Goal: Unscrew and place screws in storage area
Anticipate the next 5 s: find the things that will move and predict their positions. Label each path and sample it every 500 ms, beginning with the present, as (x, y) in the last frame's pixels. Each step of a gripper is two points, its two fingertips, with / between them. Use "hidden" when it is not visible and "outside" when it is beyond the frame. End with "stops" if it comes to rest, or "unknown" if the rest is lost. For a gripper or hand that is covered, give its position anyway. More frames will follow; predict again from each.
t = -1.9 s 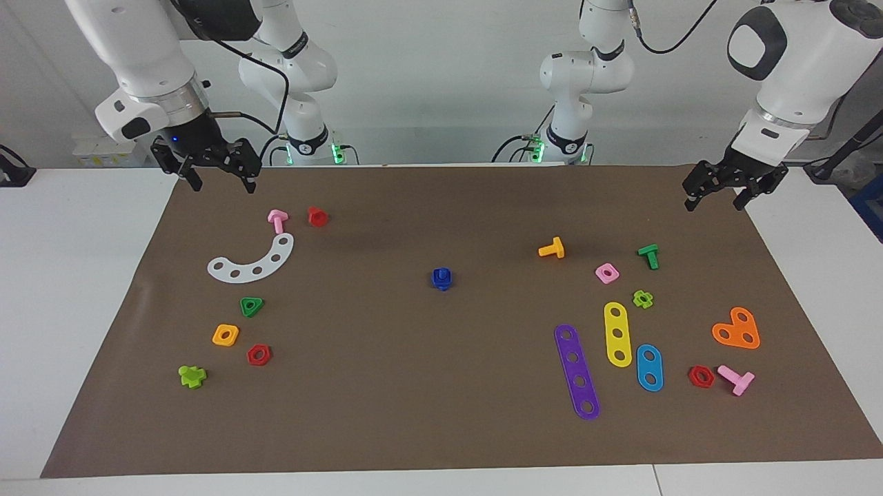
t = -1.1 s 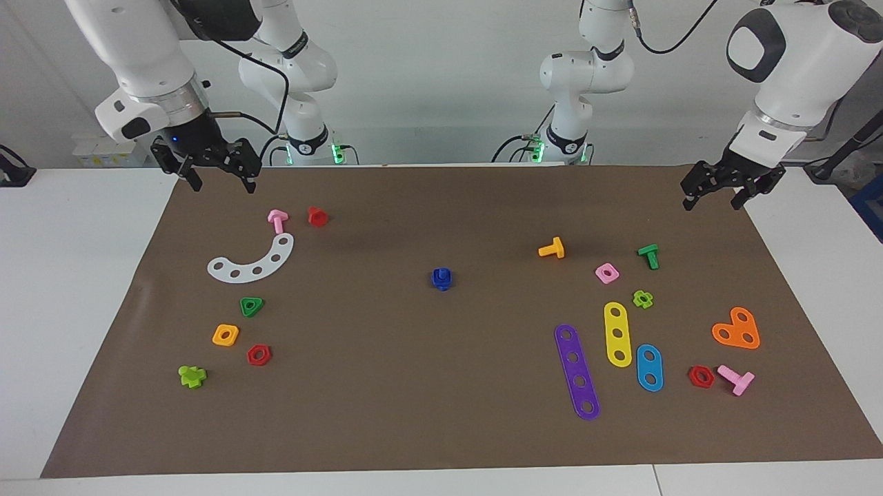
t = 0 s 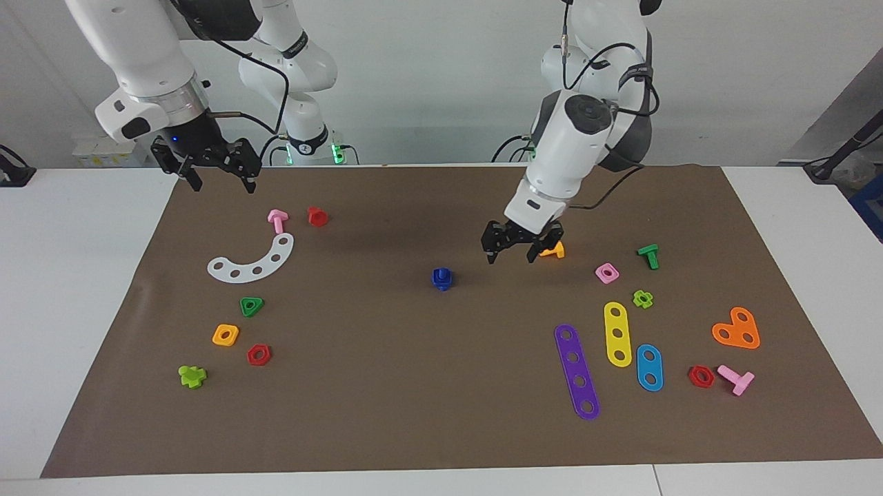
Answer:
blue square nut: (441, 277) (441, 277) (441, 277) (445, 276) (449, 271) (497, 283) (565, 293) (572, 292) stops
robot's left gripper: (493, 261)/(529, 259) (432, 288)/(463, 287) (431, 284)/(459, 284) (432, 281)/(454, 281) (435, 274)/(453, 274) (491, 289)/(510, 286) (565, 299)/(582, 298) (564, 297)/(584, 297) (597, 296)/(632, 293) (660, 247)/(692, 244) (653, 219)/(683, 216)
robot's right gripper: (200, 187)/(249, 189) (200, 187)/(249, 189) (200, 187)/(249, 189) (200, 187)/(249, 189) (200, 187)/(249, 189) (202, 185)/(251, 187) (210, 184)/(260, 186) (283, 208)/(330, 208) (365, 241)/(407, 241) (413, 266)/(450, 266) (428, 281)/(460, 281)

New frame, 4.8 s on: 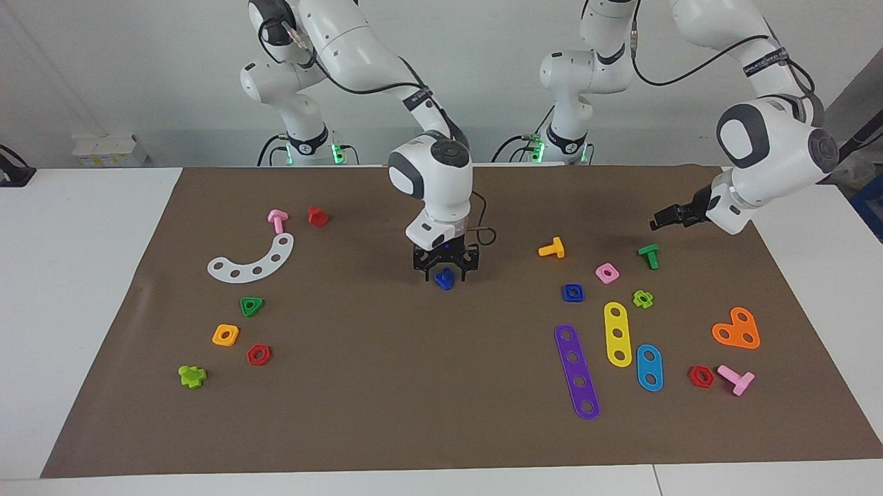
blue screw: (444, 280) (444, 280) (444, 280) (431, 284) (360, 303) (317, 306) (284, 310) (291, 314) stops
robot's left gripper: (655, 227)/(685, 224) (666, 205)/(696, 202) (711, 182)/(751, 178) (702, 184)/(748, 181) (701, 182)/(748, 180) (687, 188)/(735, 186) (687, 190)/(734, 187) (679, 191)/(724, 188) (694, 179)/(741, 175) stops
robot's right gripper: (428, 279)/(461, 279) (432, 279)/(460, 279) (440, 280)/(451, 280) (430, 283)/(438, 284) (354, 303)/(362, 304) (295, 307)/(303, 308) (277, 309)/(285, 310) (276, 311)/(292, 312) (246, 289)/(289, 293) (216, 219)/(264, 224) (200, 181)/(250, 187)

